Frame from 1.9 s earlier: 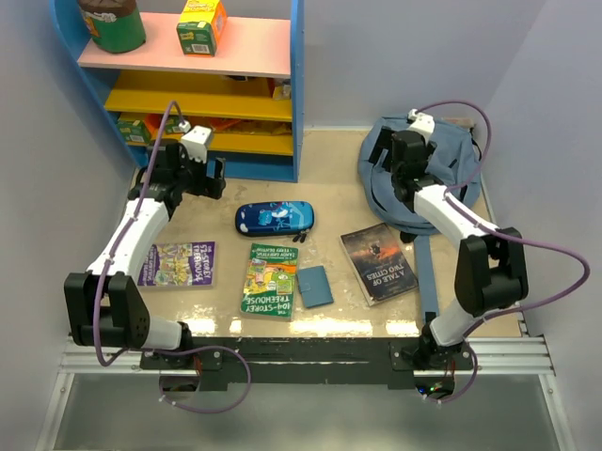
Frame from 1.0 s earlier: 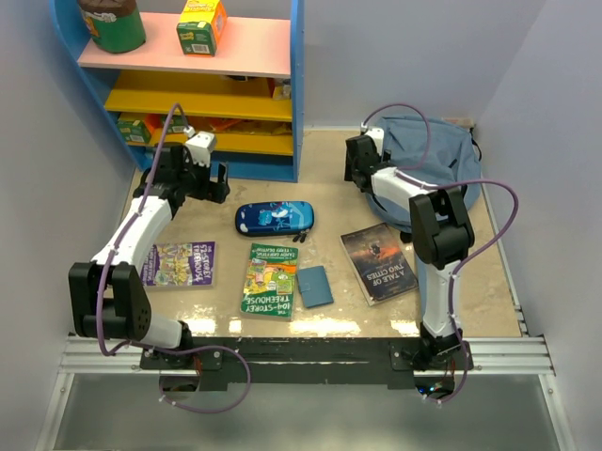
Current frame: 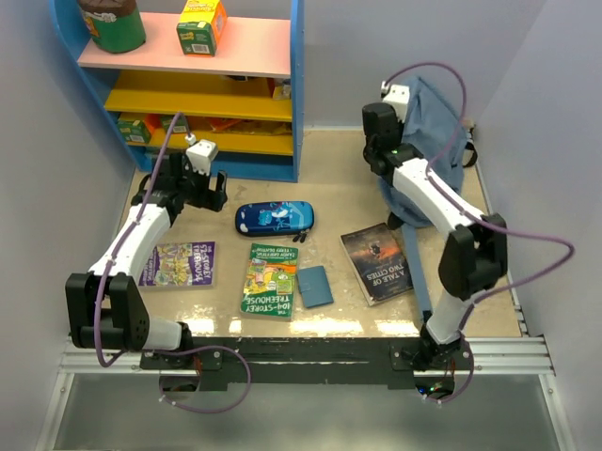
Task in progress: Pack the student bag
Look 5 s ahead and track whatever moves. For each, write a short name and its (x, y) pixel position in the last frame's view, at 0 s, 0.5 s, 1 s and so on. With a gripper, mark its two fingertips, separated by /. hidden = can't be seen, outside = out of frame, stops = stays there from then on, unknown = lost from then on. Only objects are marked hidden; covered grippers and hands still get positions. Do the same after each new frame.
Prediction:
blue fabric backpack: (422, 155) (341, 183) (307, 204) (288, 224) (272, 241) stops
robot's left gripper: (199, 188)/(226, 198) (195, 191)/(223, 201) (187, 191)/(217, 199) (166, 161)/(199, 170) (230, 181)/(254, 200) (284, 194)/(303, 215) (295, 200)/(309, 213) (296, 205)/(308, 216) (297, 212)/(308, 220) (299, 216)/(303, 218) (300, 215)/(300, 215)
robot's right gripper: (389, 135)/(390, 135) (345, 156)/(346, 156) (284, 212)/(285, 212) (234, 310)/(250, 278) (314, 202)/(341, 195) (330, 232)/(355, 230) (325, 229)/(347, 227) (329, 237)/(350, 235) (330, 238)/(351, 237) (330, 238)/(349, 237) (330, 239)/(345, 238)

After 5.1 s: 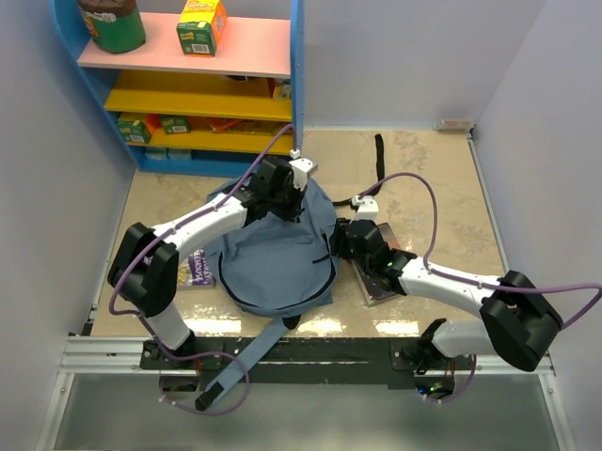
robot's left gripper: (300, 211)/(300, 211) (289, 212)/(289, 212) (288, 211)/(288, 211) (288, 211)/(288, 211) (285, 210)/(285, 210) (237, 204)/(237, 204) (292, 201)/(302, 209) (307, 206)/(318, 216) (309, 213)/(316, 220) (311, 215)/(311, 215) (292, 217)/(292, 217)
robot's right gripper: (330, 238)/(344, 237) (330, 236)/(343, 236) (304, 230)/(323, 225) (301, 235)/(310, 232) (310, 229)/(310, 229) (315, 232)/(315, 232) stops

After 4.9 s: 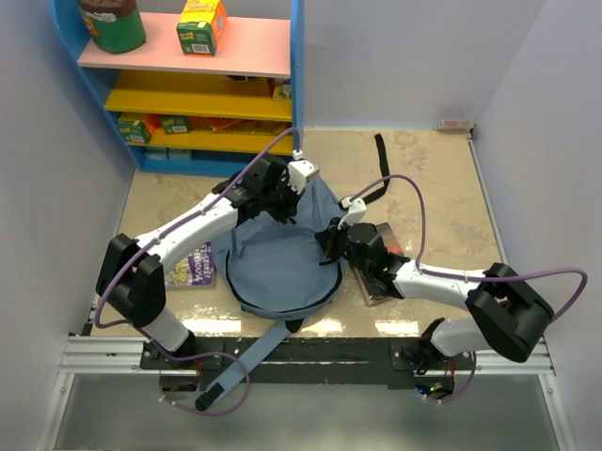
blue fabric backpack: (277, 242) (277, 242) (278, 241) (278, 241) (278, 241) (278, 241) (278, 241) (271, 227) (218, 206) (210, 217) (218, 220)
robot's left gripper: (295, 212)/(295, 212) (273, 214)/(273, 214) (238, 214)/(238, 214) (232, 207)/(247, 219) (266, 209)/(280, 226) (264, 206)/(275, 220) (271, 215)/(271, 215) (259, 192)/(259, 192) (194, 178)/(194, 178) (197, 194)/(197, 194) (200, 197)/(200, 197)
robot's right gripper: (317, 234)/(317, 234) (317, 234)/(317, 234) (320, 233)/(320, 233) (320, 234)/(320, 234) (320, 235)/(320, 235) (320, 236)/(320, 236) (320, 236)/(320, 236) (306, 223)/(320, 219) (310, 223)/(333, 216) (301, 285)/(324, 275) (298, 287)/(320, 279)

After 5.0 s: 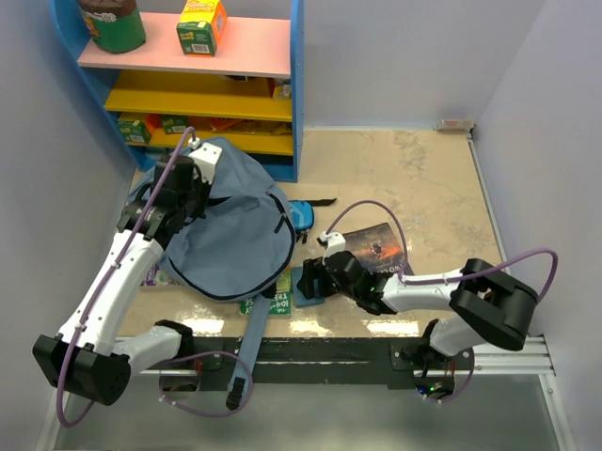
blue fabric backpack: (218, 220) (220, 222) (227, 224) (237, 228) (244, 235) (248, 239) stops
small teal wallet: (308, 286) (302, 287) (292, 259) (254, 247) (248, 245) (247, 240) (248, 241) (248, 241) (247, 240) hidden hidden
robot's left gripper: (200, 197)/(200, 197) (203, 201)/(203, 201) (213, 203)/(213, 203) (229, 213)/(229, 213) (237, 221)/(237, 221) (241, 233)/(241, 233) stops
robot's right gripper: (298, 286)/(318, 279) (309, 279)/(309, 279) (298, 248)/(298, 248) (259, 241)/(259, 240) (255, 235)/(255, 235) (254, 225)/(254, 225) (249, 225)/(266, 220) (261, 265)/(261, 265) (254, 259)/(254, 259) (243, 239)/(243, 239) (251, 219)/(251, 219)

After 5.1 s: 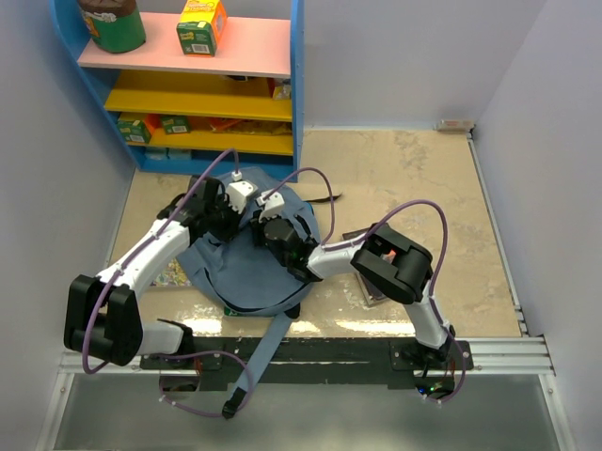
robot's left gripper: (238, 232)/(238, 232) (237, 231)/(245, 239) (185, 193)/(203, 202) (180, 216)/(196, 223) (182, 225)/(198, 232) (181, 227)/(196, 234) (184, 230)/(197, 240) (210, 238)/(220, 253) (211, 225)/(222, 243) (224, 235)/(228, 242) (226, 237)/(226, 237)
robot's right gripper: (250, 218)/(250, 218) (249, 227)/(263, 222) (248, 235)/(261, 227) (204, 255)/(214, 242) (207, 254)/(215, 242) (207, 246)/(213, 238) (216, 237)/(216, 237) (218, 224)/(218, 224) (216, 224)/(216, 224) (218, 220)/(218, 220) (228, 216)/(228, 216)

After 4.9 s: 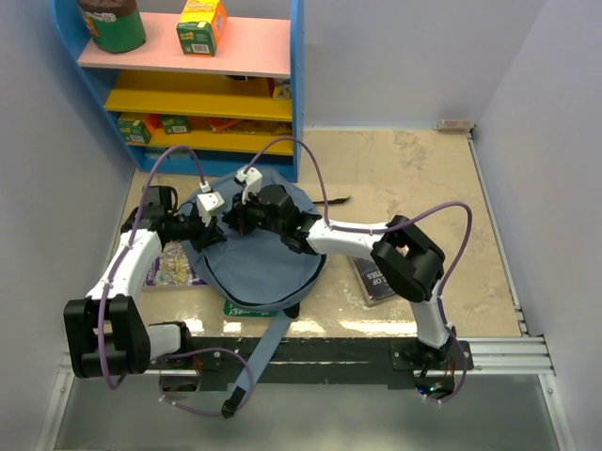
robot's left gripper: (226, 236)/(226, 237) (226, 235)/(226, 235) (224, 235)/(224, 235) (221, 231)/(223, 234) (242, 207)/(256, 233) (265, 200)/(277, 221) (271, 211)/(271, 211) (269, 206)/(269, 206) (266, 205)/(266, 205) stops
robot's right gripper: (225, 217)/(225, 216) (250, 203)/(250, 203) (285, 191)/(285, 191) (303, 191)/(311, 189) (304, 194)/(318, 190) (304, 215)/(317, 210) (300, 231)/(312, 225) (303, 239)/(312, 226) (298, 253)/(300, 236) (299, 245)/(301, 230) (297, 236)/(297, 236)

